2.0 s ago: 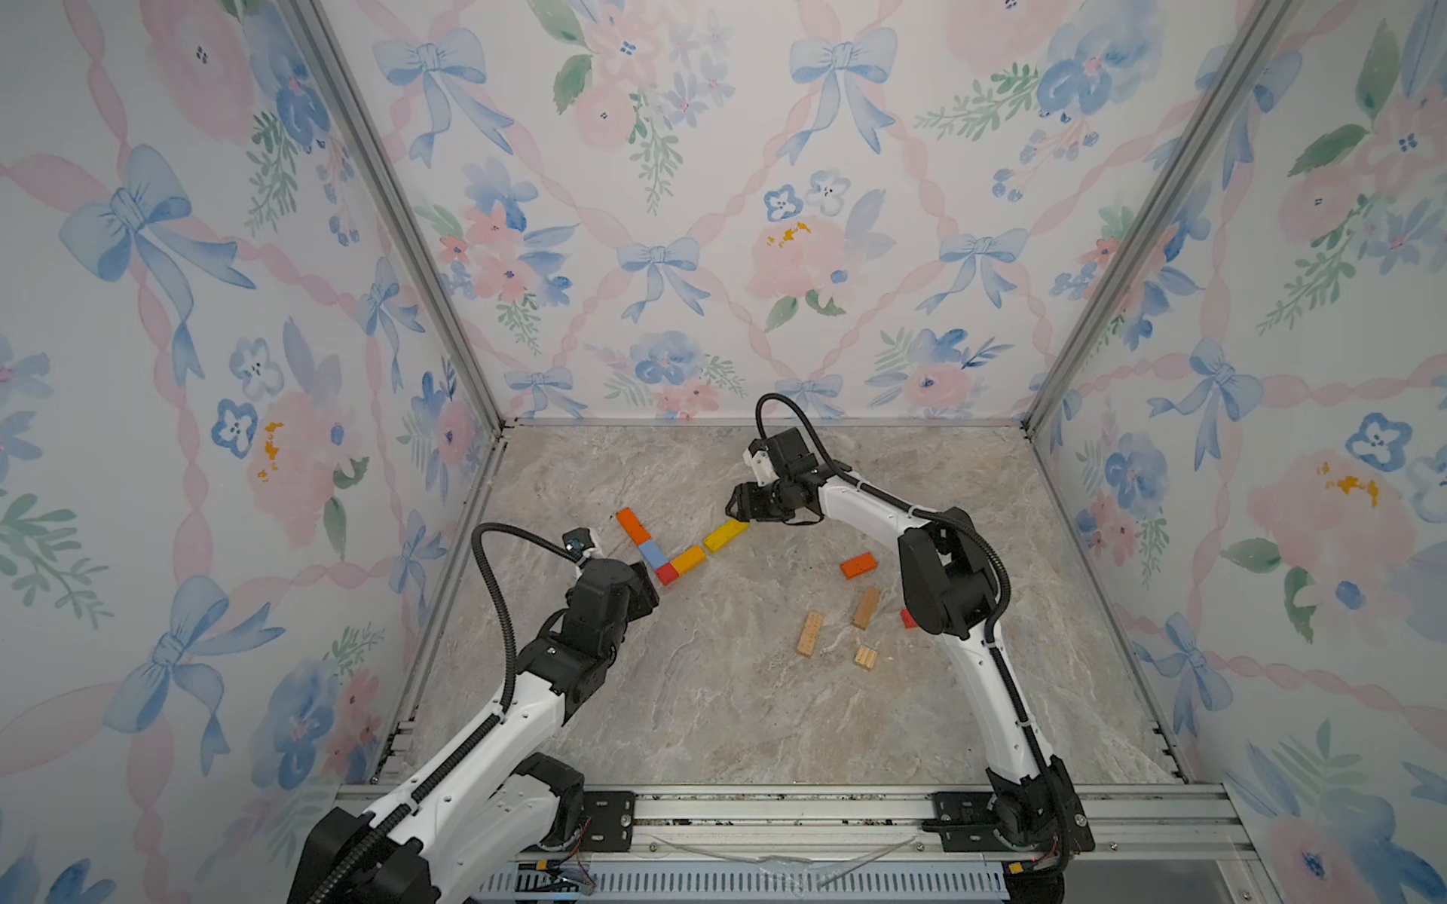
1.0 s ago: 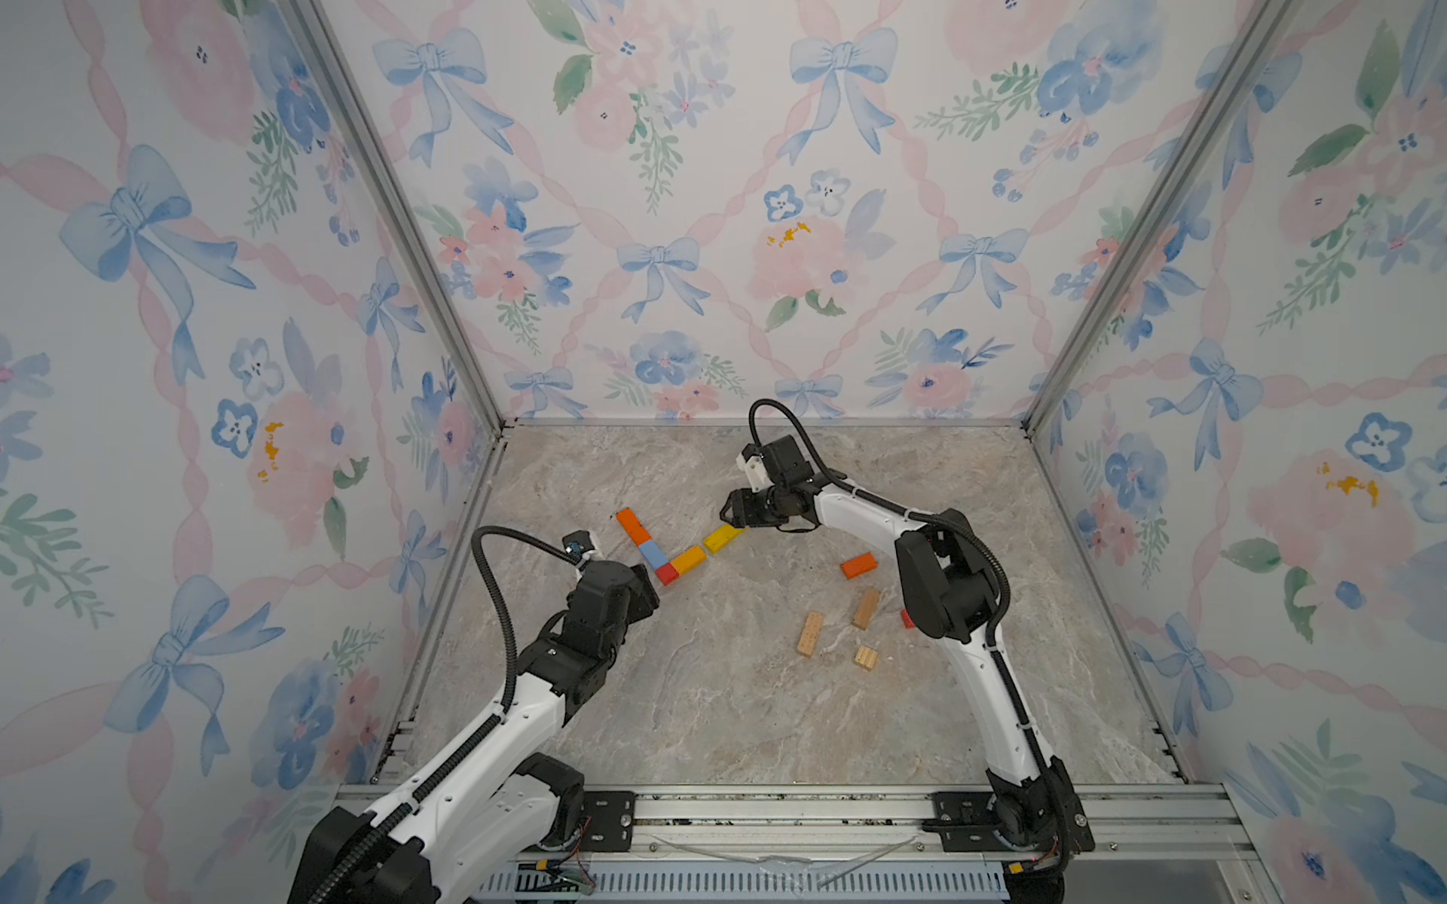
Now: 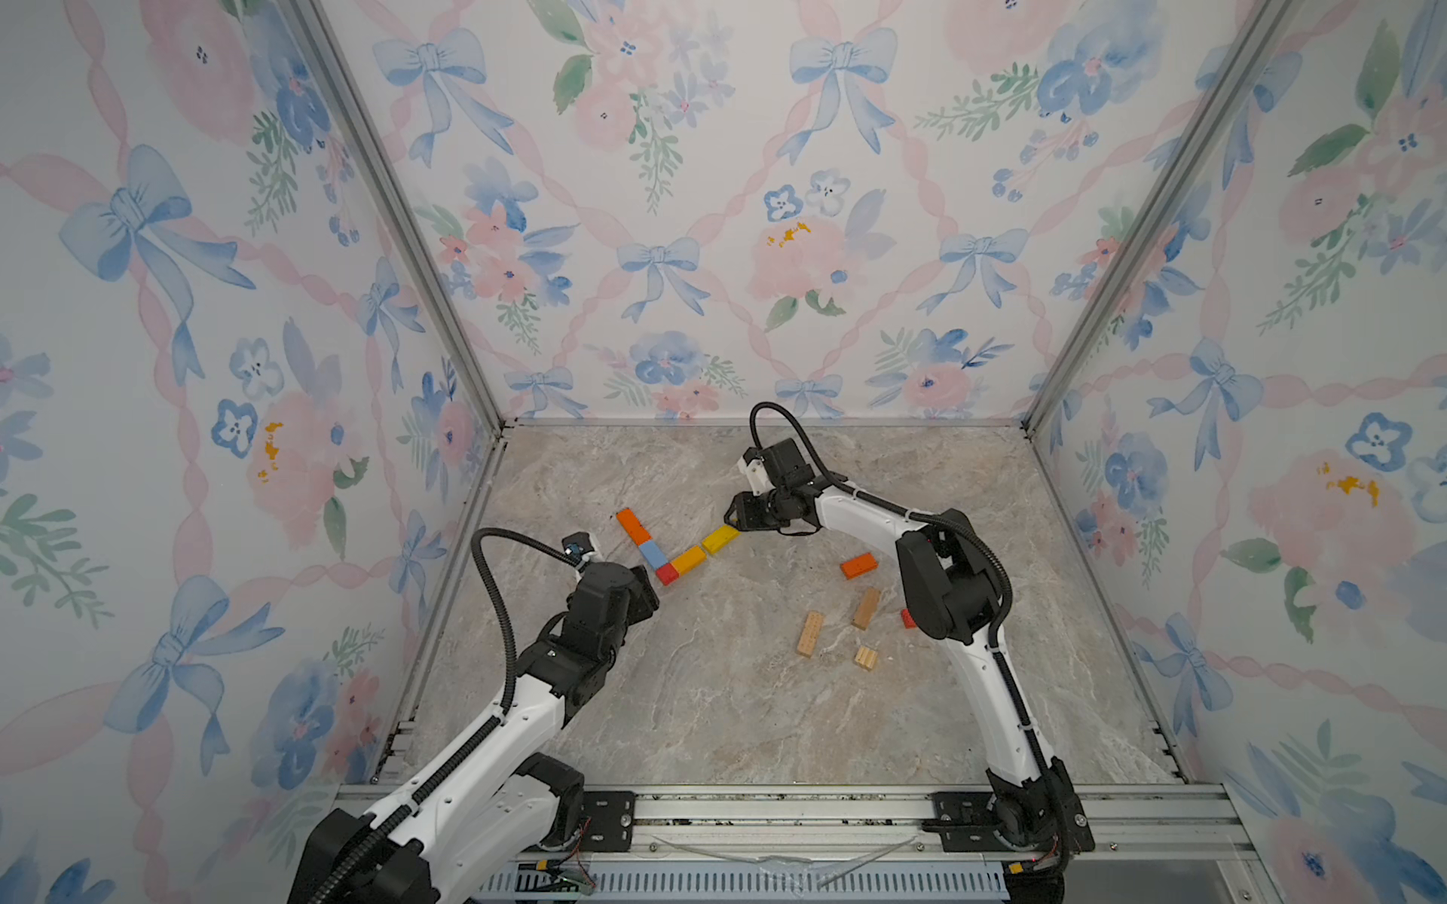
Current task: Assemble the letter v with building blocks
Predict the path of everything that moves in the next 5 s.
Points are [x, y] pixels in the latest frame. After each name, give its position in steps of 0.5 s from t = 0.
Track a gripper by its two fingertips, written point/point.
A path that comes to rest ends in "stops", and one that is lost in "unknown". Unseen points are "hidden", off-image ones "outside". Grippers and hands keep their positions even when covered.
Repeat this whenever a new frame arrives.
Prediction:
robot's right gripper: [723, 520]/[740, 520] [723, 521]/[738, 521] [724, 522]/[737, 522] [725, 522]/[737, 522] [726, 523]/[737, 523] [720, 523]/[739, 523] [725, 512]/[751, 511] [748, 523]/[751, 523] [708, 584]/[709, 584] [703, 581]/[703, 581] [700, 575]/[700, 575]

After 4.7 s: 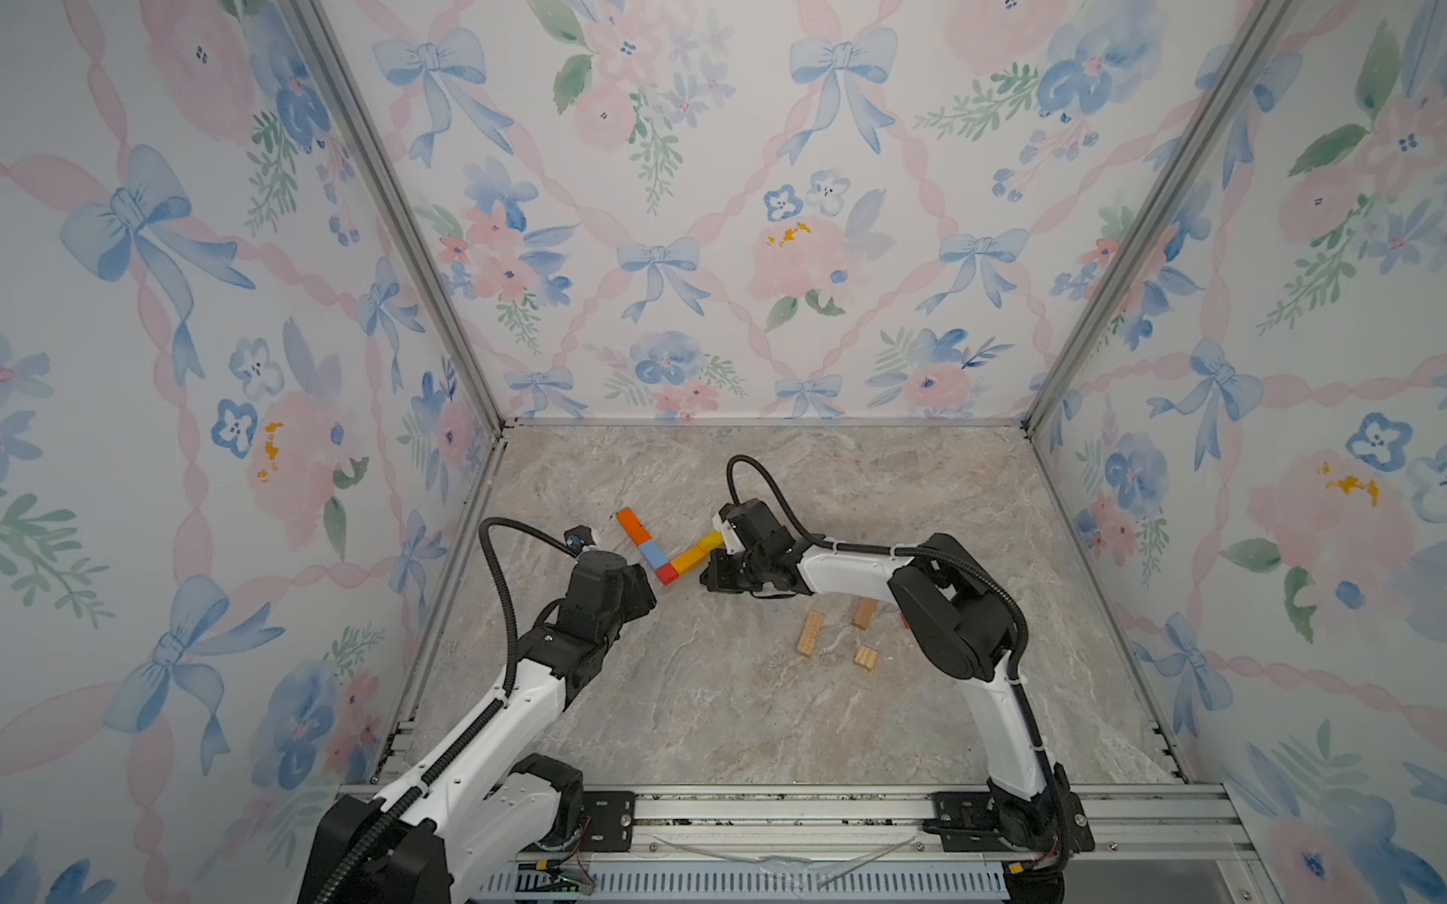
orange block: hidden hidden hidden hidden [859, 565] [859, 565] [859, 565] hidden hidden [843, 551] [811, 523]
robot's left gripper: [606, 588]/[643, 573] [604, 592]/[641, 577] [605, 593]/[641, 578] [625, 572]/[659, 559] [694, 534]/[732, 529] [775, 518]/[814, 524] [833, 531]/[868, 553] [850, 549]/[882, 575] [855, 556]/[870, 569] [849, 543]/[861, 548] [806, 505]/[820, 504]
robot's right gripper: [701, 579]/[702, 579] [700, 574]/[700, 574] [701, 574]/[702, 574] [720, 533]/[720, 533] [787, 536]/[789, 537] [871, 532]/[879, 536] [912, 541]/[926, 550] [915, 543]/[930, 554] [912, 547]/[927, 558] stops

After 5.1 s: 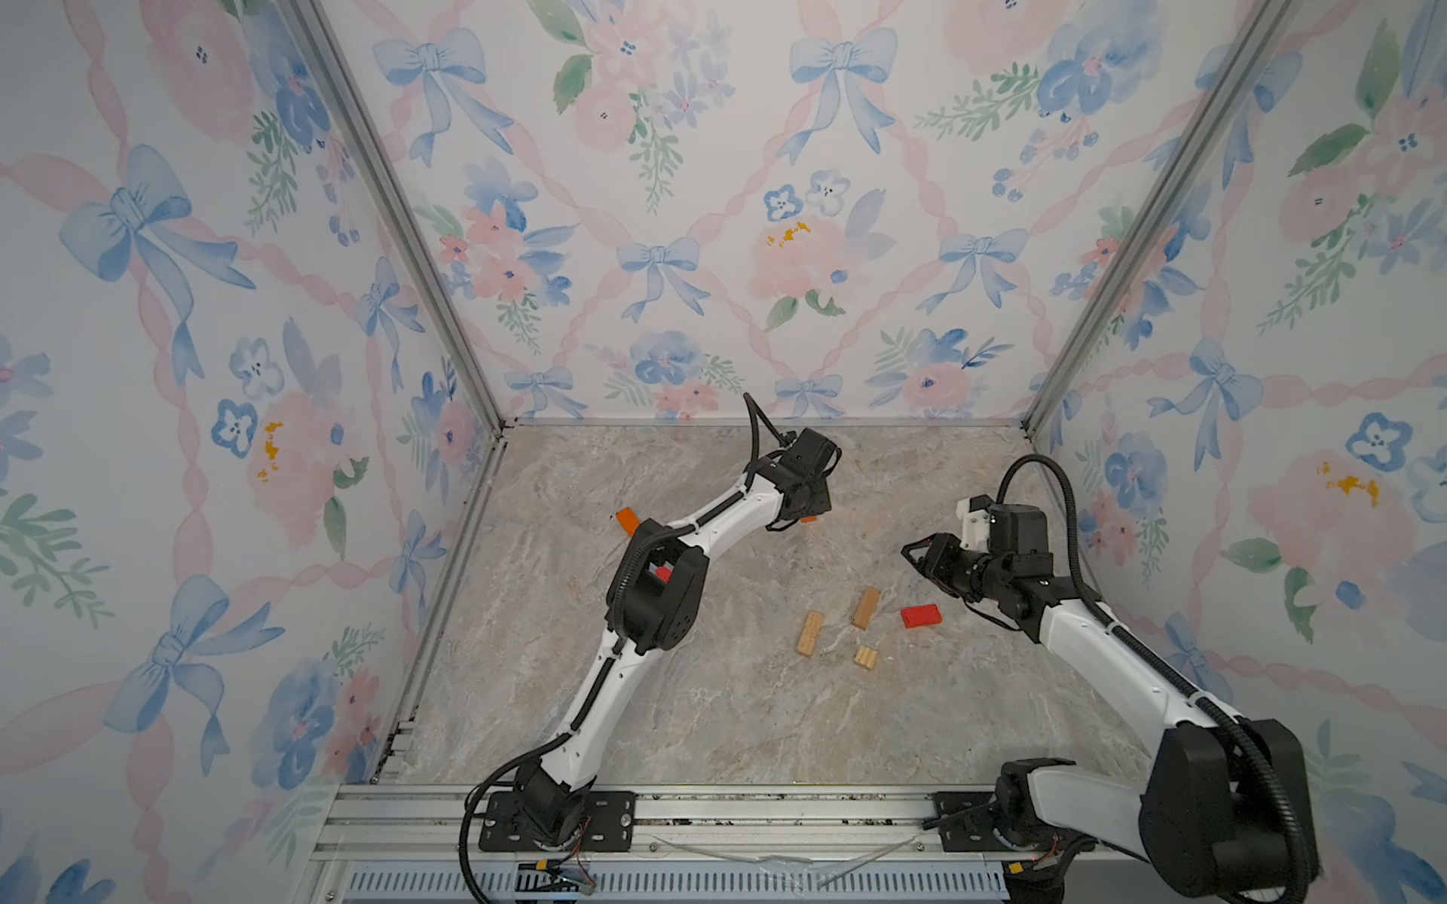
robot's left gripper: [803, 505]/[816, 502] [780, 523]/[792, 518] [777, 525]/[788, 520] [779, 526]/[790, 520] [775, 526]/[787, 520] [773, 530]/[784, 524] [767, 533]/[790, 521] [763, 532]/[796, 513] [764, 468]/[805, 450] [718, 491]/[762, 484] [664, 519]/[712, 520]
robot's right gripper: [904, 550]/[918, 561] [903, 551]/[917, 561] [900, 551]/[914, 561] [898, 551]/[912, 561] [898, 550]/[912, 560] [898, 551]/[912, 560] [898, 551]/[912, 560] [898, 550]/[913, 561] [877, 554]/[899, 566] [823, 574]/[849, 580] [790, 605]/[819, 604]

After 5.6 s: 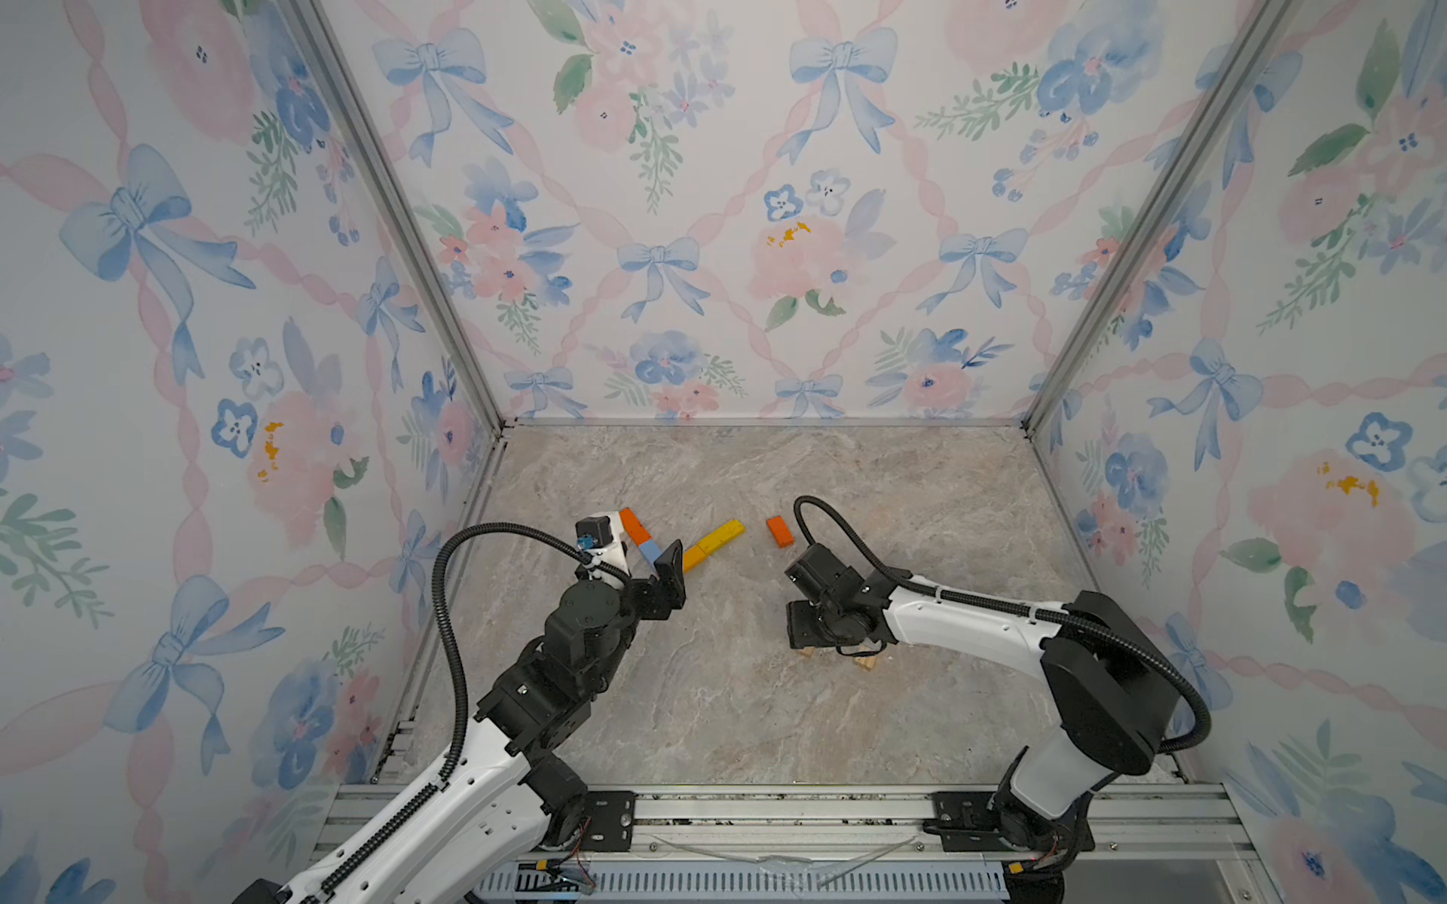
robot's right gripper: [789, 631]/[823, 629] [791, 638]/[826, 637] [789, 638]/[811, 638] [793, 637]/[806, 636] [798, 602]/[811, 600] [804, 592]/[816, 589] [798, 584]/[809, 580] [793, 576]/[804, 572] stops

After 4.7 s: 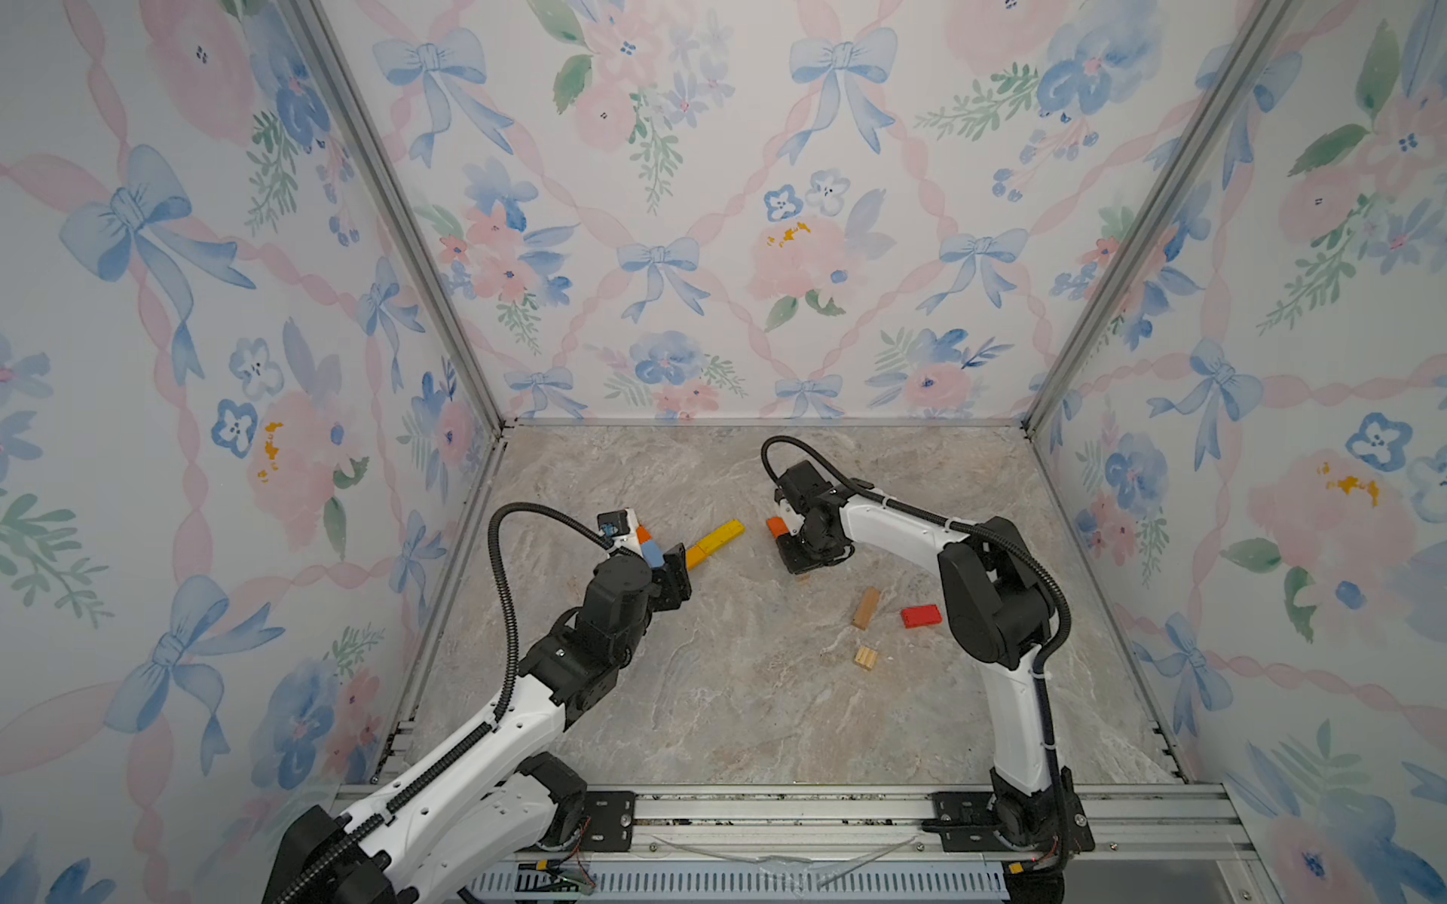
robot's right gripper: [791, 566]/[802, 562] [791, 566]/[802, 562] [793, 561]/[805, 558] [793, 561]/[804, 558] [784, 562]/[810, 553] [765, 514]/[794, 504] [769, 528]/[797, 519] stops

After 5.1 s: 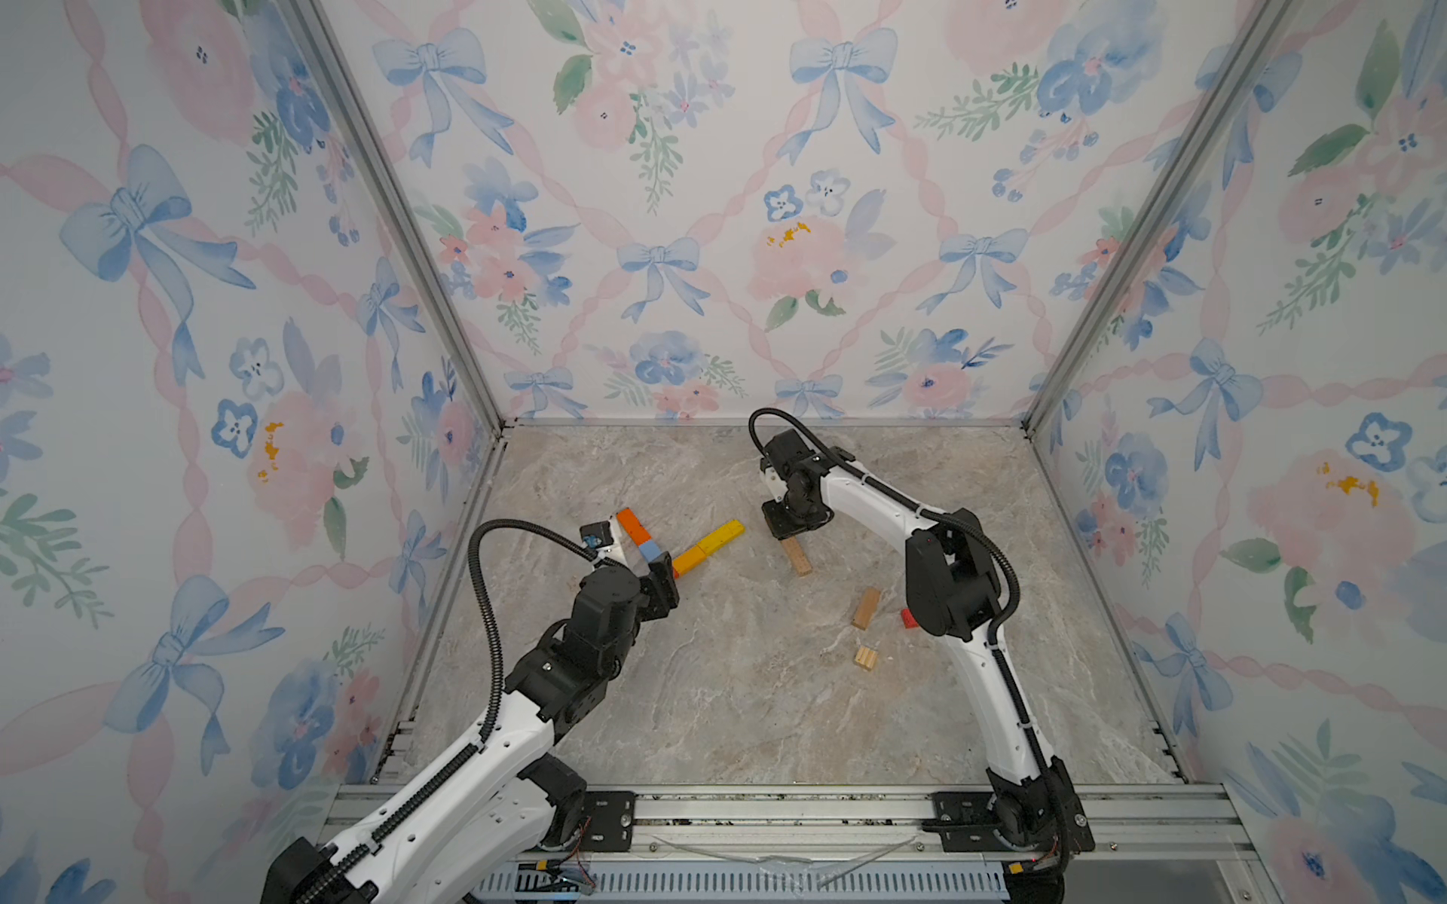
robot's left gripper: [625, 566]/[668, 556] [624, 567]/[667, 558] [648, 569]/[688, 562] [736, 570]/[776, 577] [814, 609]/[851, 632] [849, 639]/[884, 667] [855, 646]/[875, 662] [854, 649]/[865, 658] [833, 613]/[846, 621] [812, 586]/[827, 586] [805, 599]/[818, 596]
robot's right gripper: [775, 533]/[790, 527] [770, 534]/[793, 525] [779, 503]/[814, 492] [848, 517]/[887, 513] [892, 551]/[932, 557] [916, 569]/[955, 579] [920, 572]/[959, 583] [920, 570]/[957, 580] [916, 566]/[951, 577] [908, 566]/[942, 577] [904, 565]/[937, 576]

